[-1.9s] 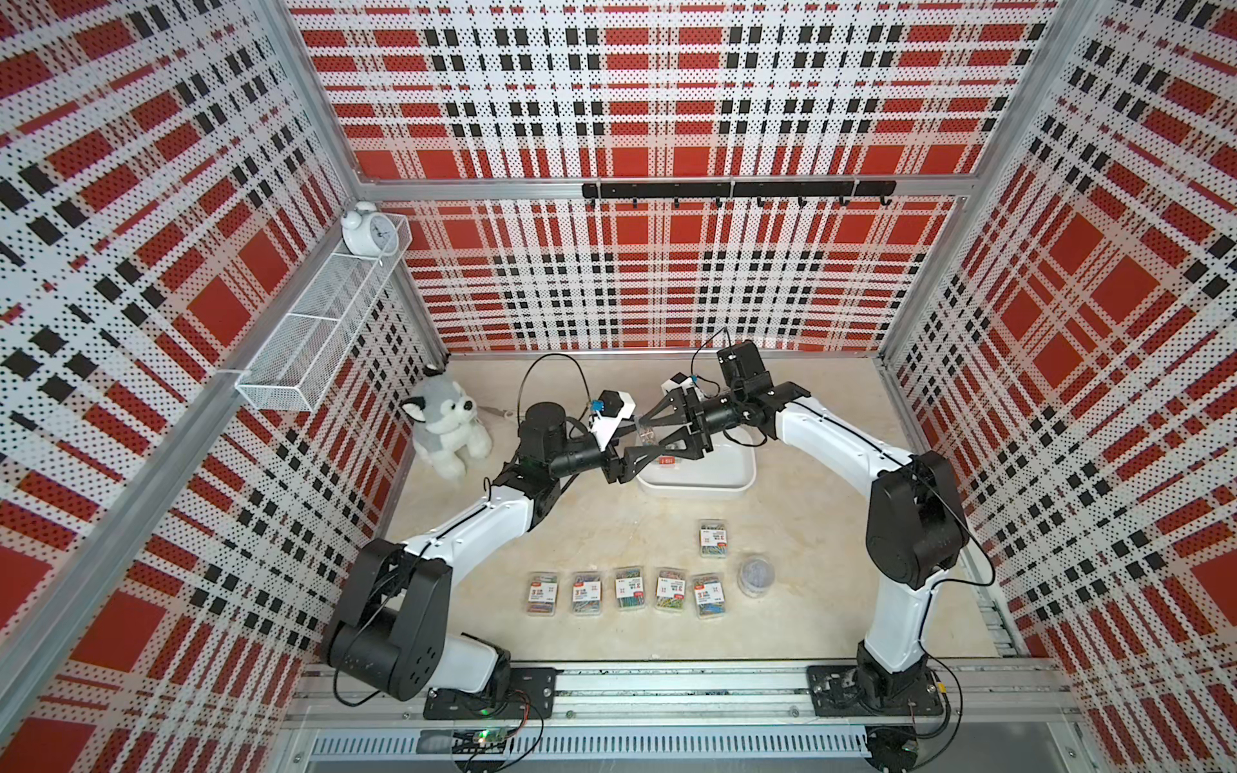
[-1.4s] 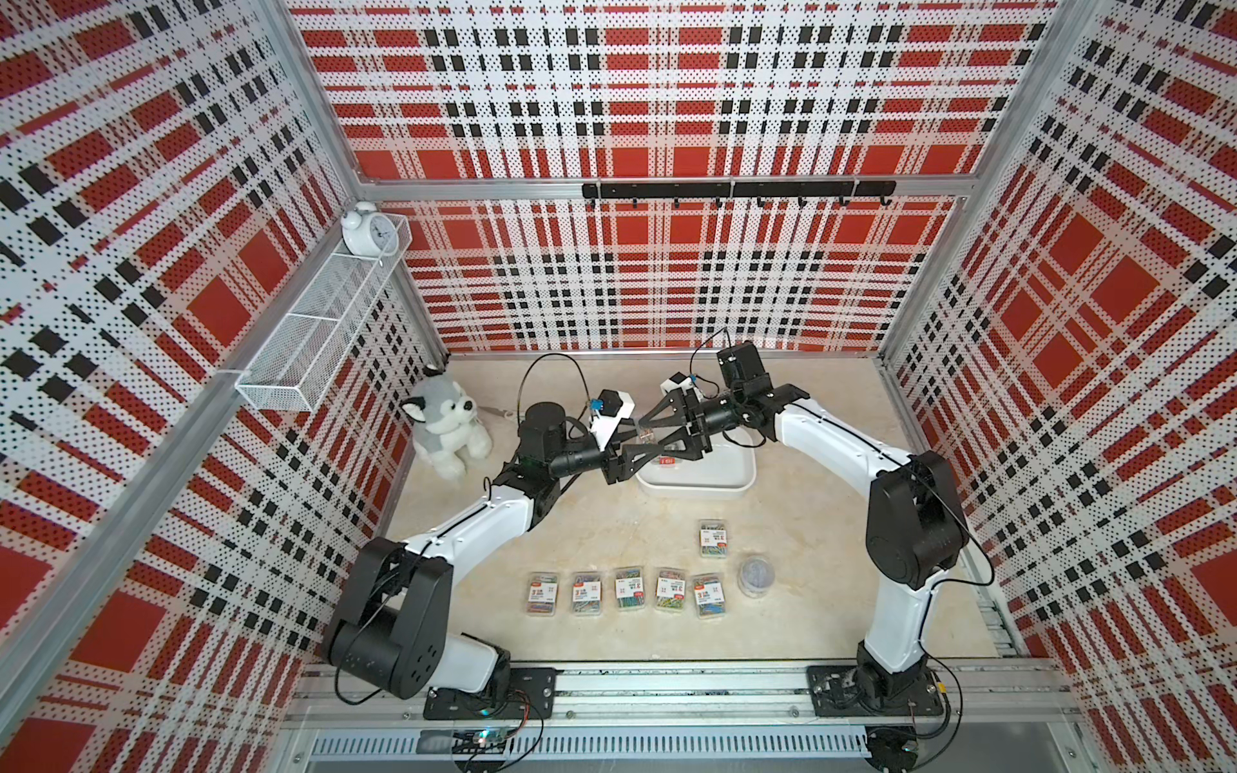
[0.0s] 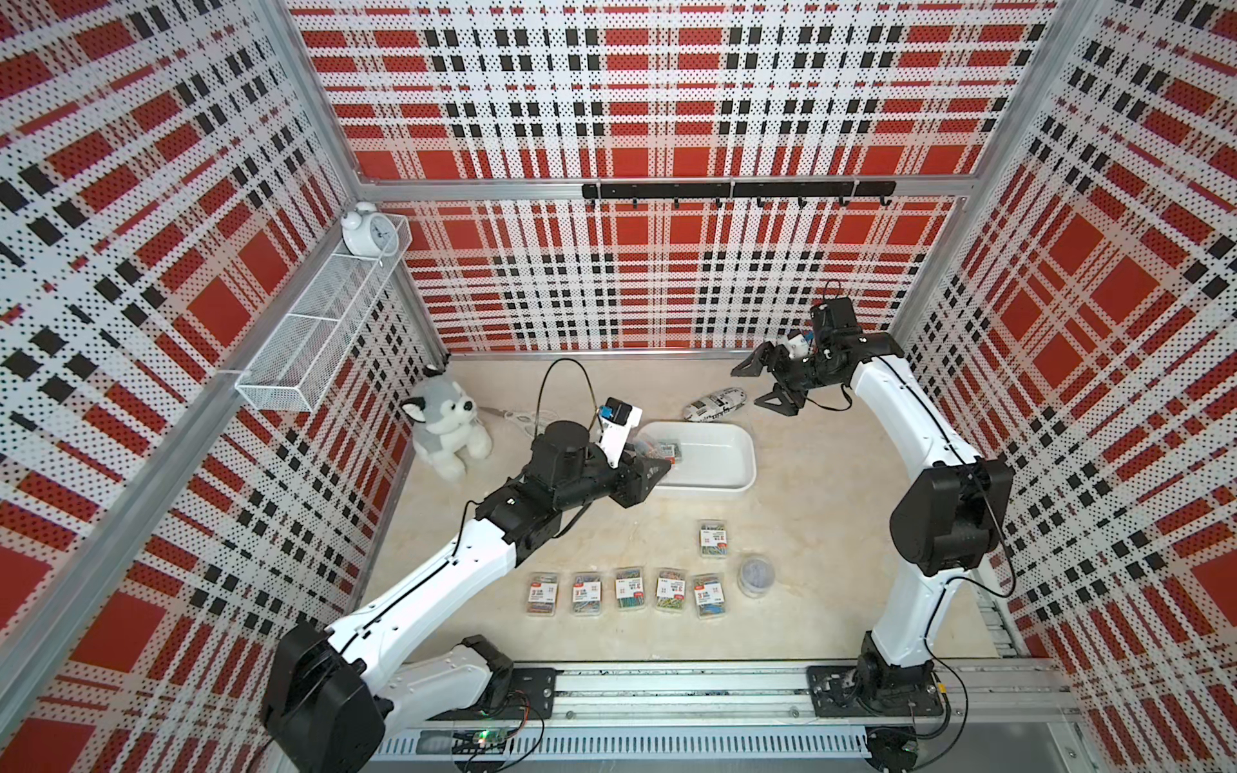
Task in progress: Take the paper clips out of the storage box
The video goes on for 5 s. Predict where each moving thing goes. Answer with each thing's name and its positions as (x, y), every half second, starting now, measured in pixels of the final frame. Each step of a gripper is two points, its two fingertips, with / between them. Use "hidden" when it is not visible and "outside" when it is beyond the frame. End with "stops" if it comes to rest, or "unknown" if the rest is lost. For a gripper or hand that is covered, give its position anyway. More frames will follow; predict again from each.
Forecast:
clear box of paper clips: (659, 456) hidden (673, 535) stops
robot's left gripper: (646, 452)/(667, 463) (661, 526)/(686, 528) (668, 537)/(694, 537) (660, 539)/(687, 543) (660, 542)/(686, 546) (658, 543)/(687, 548) (657, 542)/(685, 547) (656, 540)/(683, 544) (656, 539)/(688, 544) (651, 517)/(686, 520) (559, 409)/(593, 396)
robot's right gripper: (732, 373)/(755, 401) (749, 388)/(774, 416) (759, 401)/(784, 428) (763, 400)/(787, 429) (765, 399)/(788, 428) (766, 399)/(790, 428) (767, 399)/(791, 429) (768, 399)/(791, 428) (768, 399)/(791, 428) (768, 396)/(792, 425) (724, 383)/(755, 404)

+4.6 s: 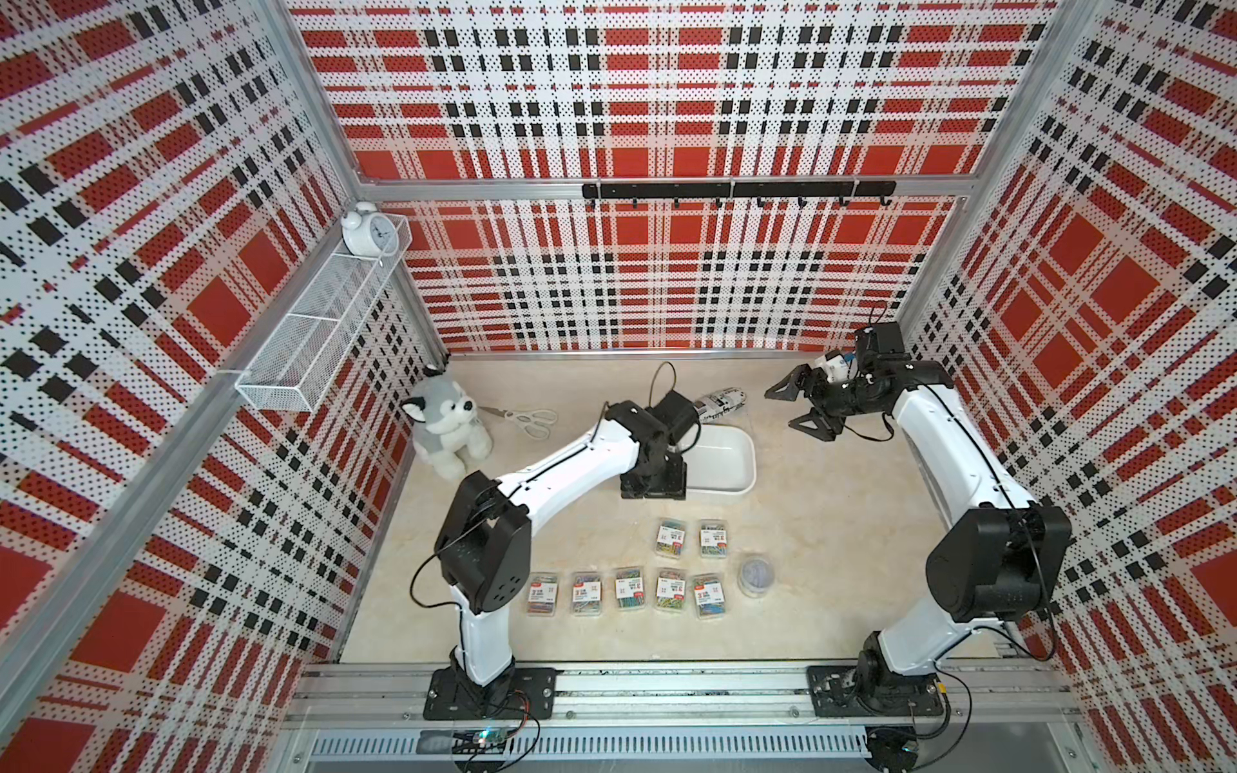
robot's left gripper: (642, 494)/(676, 494) (551, 415)/(585, 401) (534, 426)/(567, 411) (539, 432)/(571, 420) (548, 438)/(578, 427) (550, 438)/(580, 427) (553, 438)/(583, 427) stops
robot's right gripper: (768, 394)/(791, 423) (706, 389)/(740, 403) (692, 438)/(719, 419) (687, 448)/(693, 414) (685, 466)/(687, 434) (669, 468)/(671, 438) (668, 468)/(672, 438) (668, 470)/(674, 439) (669, 469)/(677, 438) (669, 476)/(676, 449) (662, 463)/(671, 437)

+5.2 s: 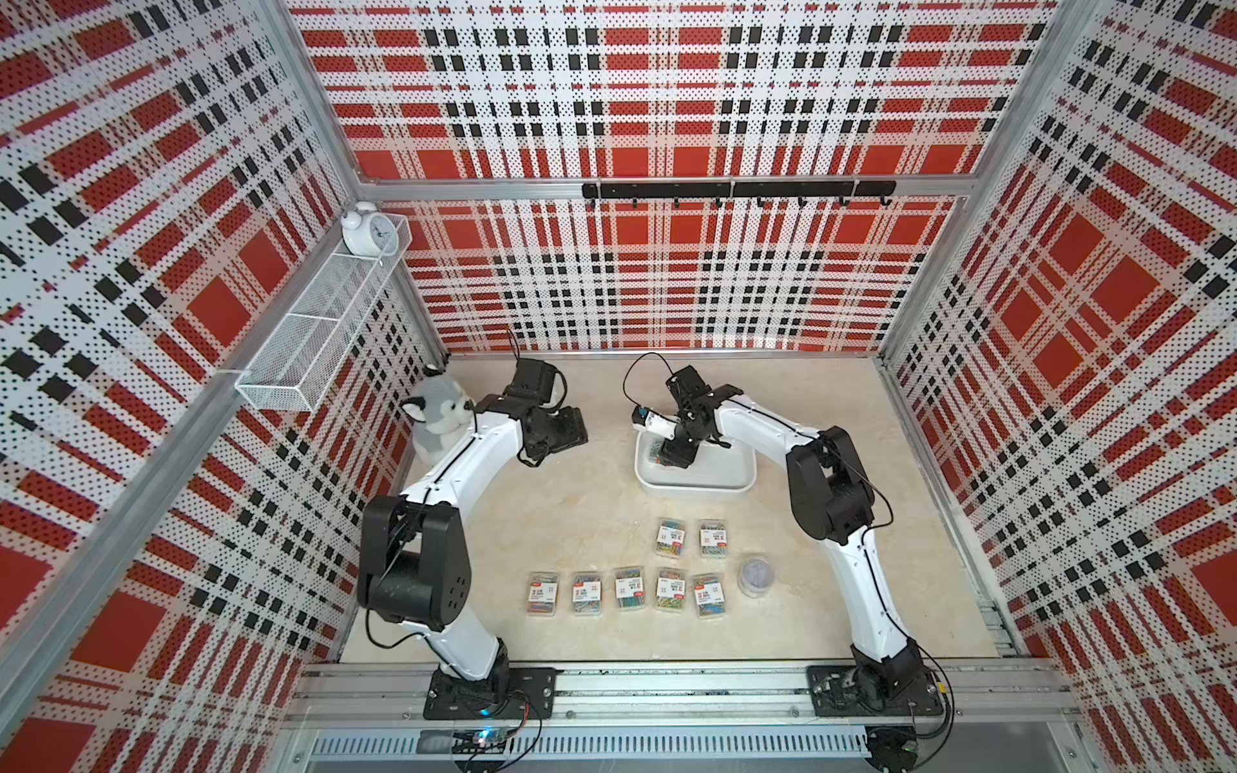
clear box of paper clips: (663, 452) (661, 449) (662, 446) (662, 444) (663, 443) (672, 412) (675, 399) (675, 392) stops
robot's left gripper: (559, 446)/(588, 435) (559, 445)/(588, 434) (559, 445)/(588, 435) (560, 443)/(589, 432) (568, 420)/(595, 408) (581, 410)/(603, 396) (622, 408)/(643, 397) (629, 390)/(641, 378) (640, 387)/(649, 376) (647, 372)/(663, 361) (649, 380)/(667, 369)
robot's right gripper: (662, 463)/(670, 443) (661, 460)/(669, 441) (664, 456)/(673, 438) (662, 447)/(673, 432) (664, 447)/(676, 437) (674, 416)/(684, 413) (673, 385)/(677, 390) (680, 377)/(676, 385) (680, 382)/(673, 391) stops

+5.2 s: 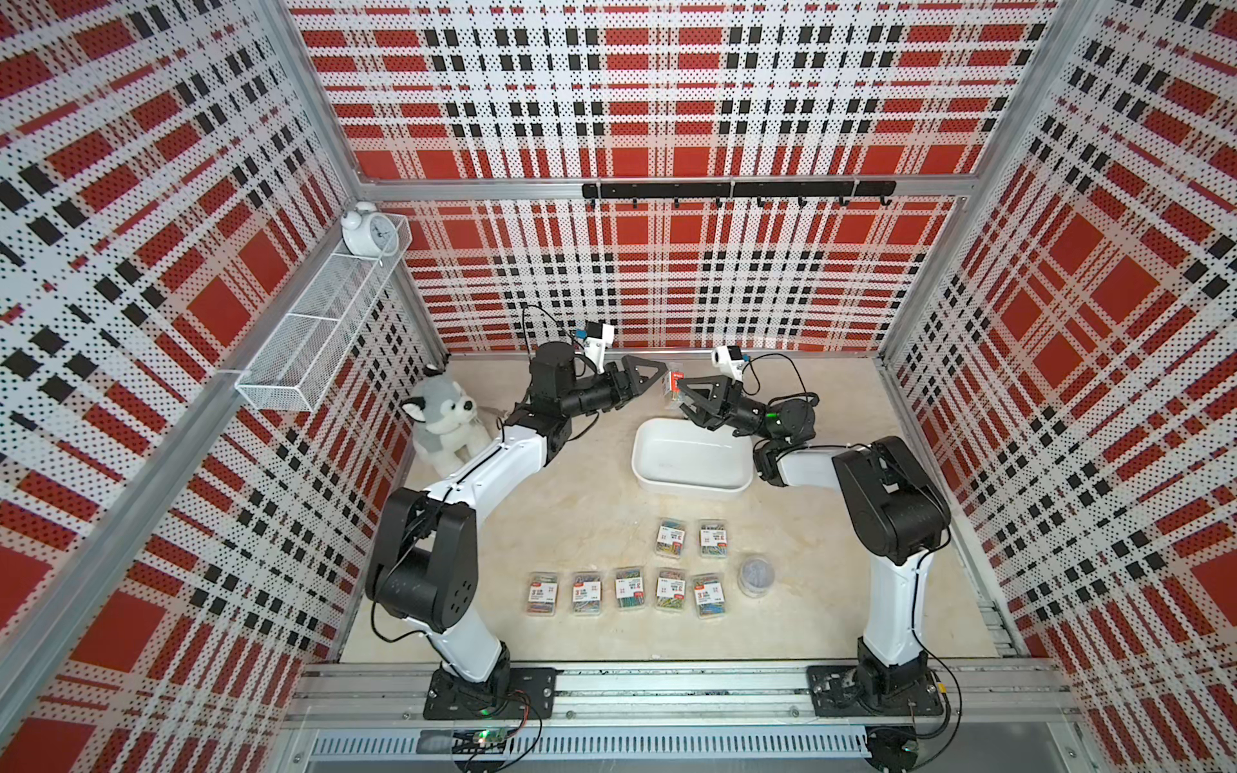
clear box of paper clips: (673, 385) (669, 386) (669, 386) (661, 388) (654, 389) (640, 410) (617, 458) (600, 504) (608, 532) (623, 534) (626, 534)
robot's left gripper: (651, 381)/(667, 369) (669, 385)/(683, 376) (668, 381)/(678, 373) (667, 381)/(677, 373) (667, 382)/(676, 375) (624, 378)/(633, 370) (593, 442)/(614, 435) (592, 497)/(617, 494) (604, 526)/(629, 526) (620, 525)/(645, 525) (622, 528)/(648, 529)
robot's right gripper: (677, 385)/(668, 394) (672, 386)/(664, 395) (672, 387)/(663, 396) (672, 388)/(663, 397) (674, 387)/(661, 399) (707, 379)/(695, 393) (743, 353)/(734, 365) (742, 362)/(734, 375) stops

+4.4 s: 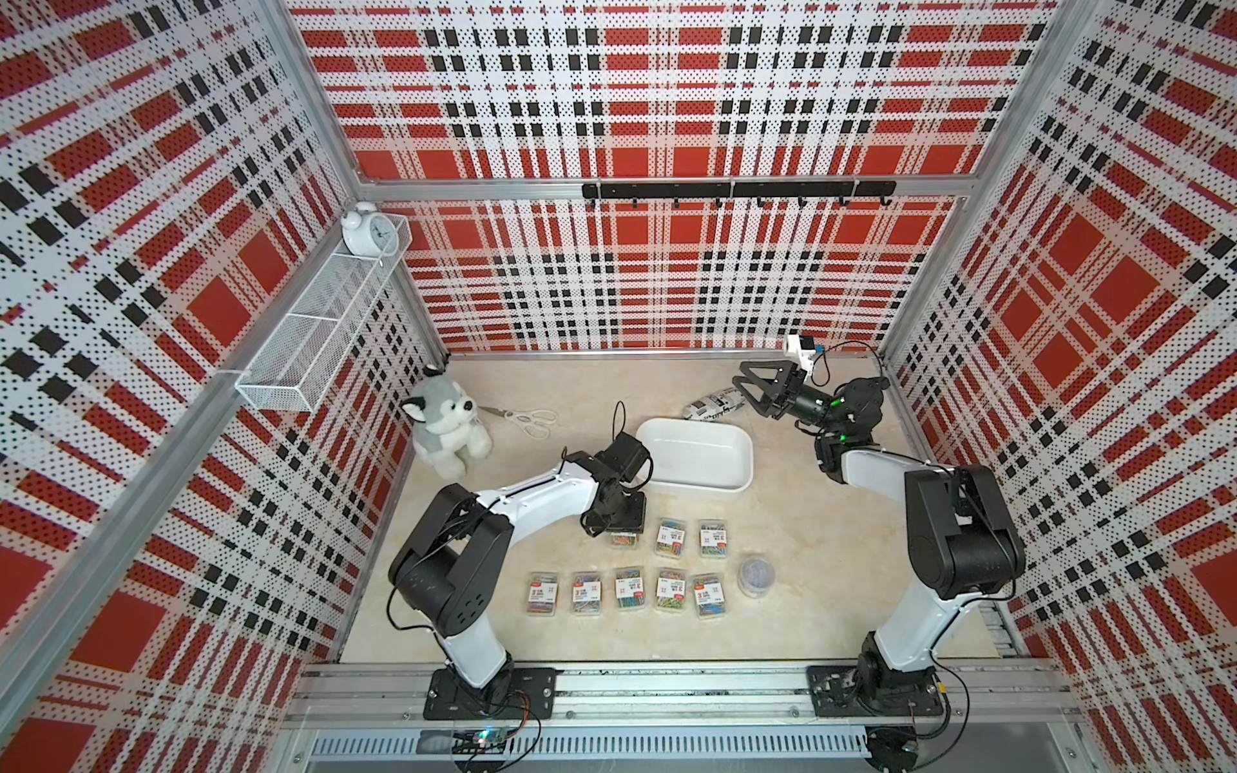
robot's left gripper: (618, 526)/(642, 526) (622, 528)/(646, 528) (620, 532)/(649, 533) (618, 532)/(650, 533) (617, 522)/(653, 523) (583, 416)/(620, 410) (513, 445)/(549, 429) (463, 447)/(509, 427) (413, 482)/(460, 453) (411, 503)/(455, 472) (418, 495)/(463, 468)
robot's right gripper: (742, 366)/(735, 380) (742, 366)/(735, 380) (742, 366)/(735, 380) (742, 365)/(735, 380) (742, 365)/(735, 380) (737, 354)/(738, 367) (748, 355)/(769, 363) (809, 389)/(850, 392) (840, 439)/(885, 448) (828, 450)/(870, 458) (824, 444)/(871, 453)

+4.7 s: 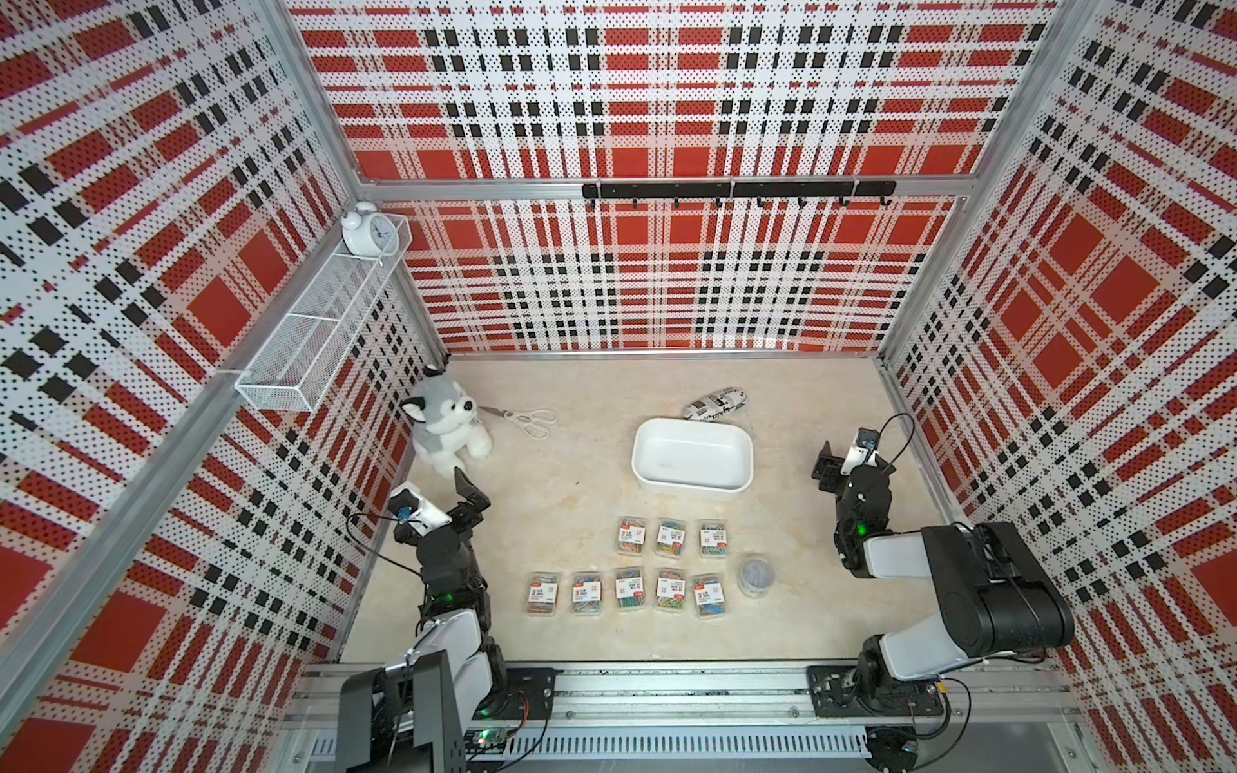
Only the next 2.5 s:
robot's left gripper: (411, 500)/(457, 471) (437, 476)/(484, 454) (457, 467)/(505, 449) stops

